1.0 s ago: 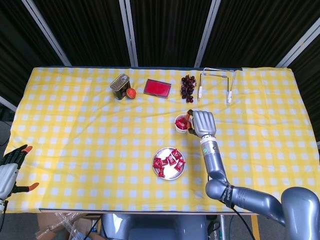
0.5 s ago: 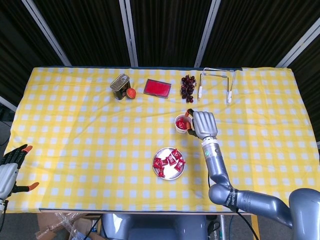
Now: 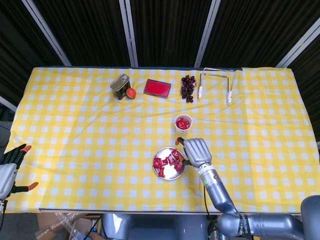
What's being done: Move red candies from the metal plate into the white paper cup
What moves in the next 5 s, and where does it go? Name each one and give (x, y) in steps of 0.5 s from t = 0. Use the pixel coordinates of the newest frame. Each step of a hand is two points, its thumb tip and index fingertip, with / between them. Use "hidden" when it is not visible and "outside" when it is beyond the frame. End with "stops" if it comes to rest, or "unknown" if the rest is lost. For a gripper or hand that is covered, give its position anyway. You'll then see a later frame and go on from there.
red wrapped candy: (164, 162) (164, 162) (164, 162) (165, 161) (166, 163) (169, 158) (172, 139) (179, 121) (182, 121) stops
right robot hand: (179, 155)/(177, 145) (177, 168)/(176, 155) (172, 171)/(170, 158) (166, 170)/(162, 158) (165, 166)/(163, 162) (168, 161)/(166, 155) (171, 141)/(170, 136) (178, 122)/(178, 118) (181, 122)/(180, 117) (183, 120)/(181, 110) (177, 143)/(174, 130)

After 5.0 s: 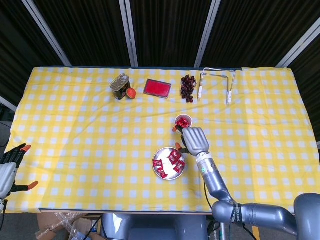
red wrapped candy: (158, 163) (158, 163) (158, 163) (158, 163) (160, 162) (163, 158) (169, 142) (179, 123) (183, 121) stops
right robot hand: (177, 143)/(174, 130) (173, 170)/(167, 157) (166, 172)/(161, 158) (161, 169)/(158, 158) (162, 165)/(160, 158) (163, 161)/(162, 155) (169, 146)/(169, 139) (179, 126)/(180, 119) (184, 124)/(185, 117) (183, 126)/(182, 115) (181, 130)/(180, 116)

